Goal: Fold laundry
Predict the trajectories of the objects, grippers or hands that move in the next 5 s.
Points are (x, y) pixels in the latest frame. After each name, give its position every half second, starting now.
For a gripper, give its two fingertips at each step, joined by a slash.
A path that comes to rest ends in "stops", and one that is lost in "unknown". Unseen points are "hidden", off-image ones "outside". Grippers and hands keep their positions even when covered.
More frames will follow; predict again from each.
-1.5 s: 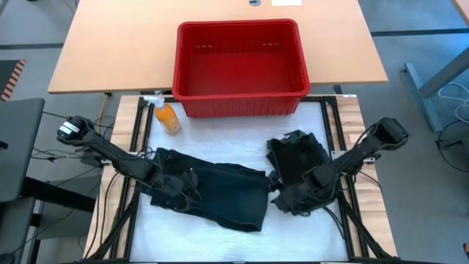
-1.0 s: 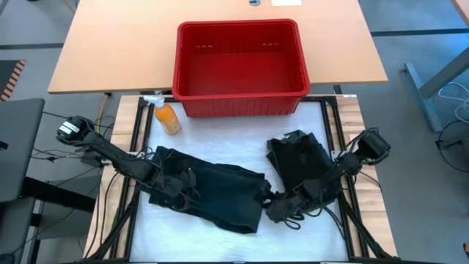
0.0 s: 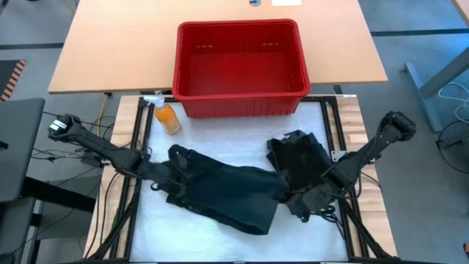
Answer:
dark blue denim garment: (224, 192) (224, 188) (223, 184) (209, 178) (195, 172) stops
left gripper: (193, 186)/(191, 188) (206, 188)/(204, 196) (219, 190)/(217, 203) (215, 190)/(217, 204) (208, 187)/(216, 201) (208, 181)/(220, 196) (211, 178)/(222, 190) (215, 176)/(221, 184) (216, 174)/(221, 180) (217, 172)/(221, 176) (216, 172)/(218, 174)
right gripper: (276, 193)/(274, 196) (268, 185)/(266, 188) (260, 178)/(258, 180) (245, 168)/(244, 171) (232, 159)/(232, 162) (232, 159)/(232, 162) (232, 159)/(232, 162) (230, 158)/(230, 161) (231, 159)/(231, 162) (233, 159)/(233, 162) (237, 158)/(238, 164)

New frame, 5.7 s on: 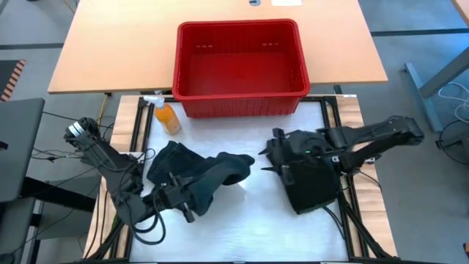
dark blue denim garment: (197, 173) (203, 179) (203, 180) (203, 181) (203, 181) (202, 182) (203, 182) (211, 175) (221, 166) (224, 167) (228, 168)
left gripper: (201, 176)/(202, 179) (189, 175)/(190, 177) (189, 174)/(190, 176) (190, 173)/(190, 175) (190, 172)/(191, 175) (190, 173)/(191, 176) (191, 174)/(191, 177) (185, 160)/(186, 164) (176, 141)/(176, 146) (179, 146)/(179, 152) (183, 152)/(183, 159)
right gripper: (258, 154)/(260, 169) (265, 162)/(270, 177) (259, 163)/(263, 178) (253, 164)/(257, 179) (248, 169)/(251, 185) (241, 173)/(244, 188) (238, 175)/(240, 184) (242, 159)/(243, 162) (247, 135)/(247, 139) stops

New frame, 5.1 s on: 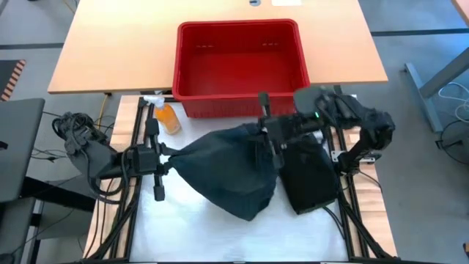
dark blue denim garment: (229, 168) (233, 163) (234, 160) (234, 160) (234, 160) (235, 160) (237, 159) (237, 157) (233, 154) (231, 153) (230, 151)
left gripper: (183, 153)/(183, 160) (180, 151)/(181, 166) (171, 127)/(174, 145) (194, 110)/(198, 129) (213, 107)/(217, 129) (217, 115)/(221, 129) (222, 125)/(223, 128) (220, 126)/(221, 129) (216, 125)/(217, 128) stops
right gripper: (245, 135)/(246, 139) (244, 126)/(245, 129) (243, 120)/(244, 124) (239, 120)/(239, 123) (236, 119)/(237, 122) (236, 118)/(237, 122) (241, 117)/(242, 124) (261, 118)/(263, 134) (266, 152)/(260, 164) (262, 176)/(252, 187) (254, 174)/(247, 182)

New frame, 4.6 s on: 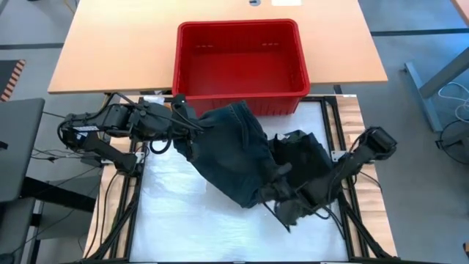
dark blue denim garment: (231, 153) (230, 151) (228, 154) (225, 157) (218, 166) (218, 167) (218, 165) (217, 159) (217, 157) stops
left gripper: (213, 125)/(214, 128) (214, 125)/(215, 128) (210, 133)/(211, 136) (207, 141)/(207, 144) (202, 150)/(201, 153) (202, 151)/(201, 154) (202, 148)/(202, 151) (203, 144)/(203, 147) stops
right gripper: (259, 178)/(248, 189) (253, 172)/(247, 180) (259, 160)/(255, 166) (264, 148)/(263, 153) (273, 129)/(275, 133) (267, 154)/(267, 158) (265, 156)/(264, 161) (263, 155)/(261, 162) (262, 146)/(255, 156) (260, 140)/(255, 146) (263, 142)/(260, 145)

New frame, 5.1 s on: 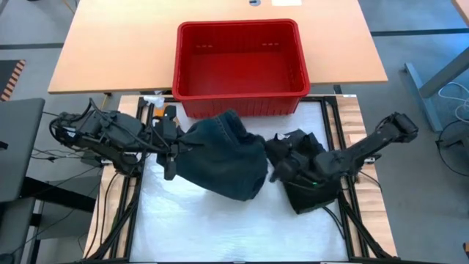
dark blue denim garment: (221, 157) (224, 166) (222, 166) (221, 167) (222, 171) (222, 172) (222, 172) (222, 168) (222, 145) (223, 122) (227, 143)
left gripper: (202, 144)/(202, 147) (203, 145)/(203, 148) (199, 145)/(199, 148) (199, 148)/(199, 151) (205, 153)/(205, 155) (206, 152)/(206, 155) (206, 151)/(206, 154) (207, 153)/(206, 156) (207, 136)/(206, 139) (207, 118)/(207, 122) (213, 141)/(212, 144)
right gripper: (264, 142)/(262, 146) (270, 168)/(271, 173) (270, 168)/(275, 182) (262, 140)/(269, 163) (238, 128)/(246, 151) (232, 132)/(239, 155) (231, 133)/(234, 154) (236, 140)/(237, 149) (238, 128)/(239, 134) (241, 115)/(241, 120) (244, 138)/(245, 141)

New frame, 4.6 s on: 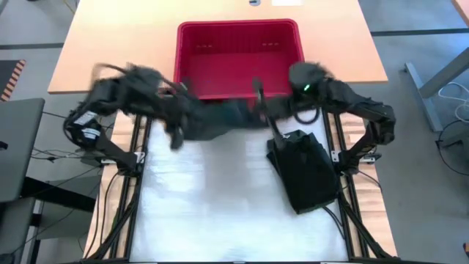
dark blue denim garment: (224, 117) (228, 149) (232, 181) (235, 196) (236, 185) (236, 175) (239, 167) (246, 162) (252, 158) (253, 155) (253, 153)
left gripper: (207, 114)/(207, 118) (214, 147)/(213, 151) (221, 180)/(220, 183) (225, 192)/(223, 196) (224, 172)/(220, 178) (223, 152)/(218, 160) (224, 142)/(219, 150) (230, 146)/(227, 153) (236, 150)/(234, 155) stops
right gripper: (241, 113)/(242, 117) (245, 144)/(245, 147) (249, 174)/(249, 178) (251, 186)/(251, 189) (249, 169)/(249, 173) (247, 152)/(248, 157) (249, 140)/(250, 145) (257, 136)/(258, 141) (265, 133)/(266, 137) (267, 132)/(268, 136) (269, 130)/(270, 135)

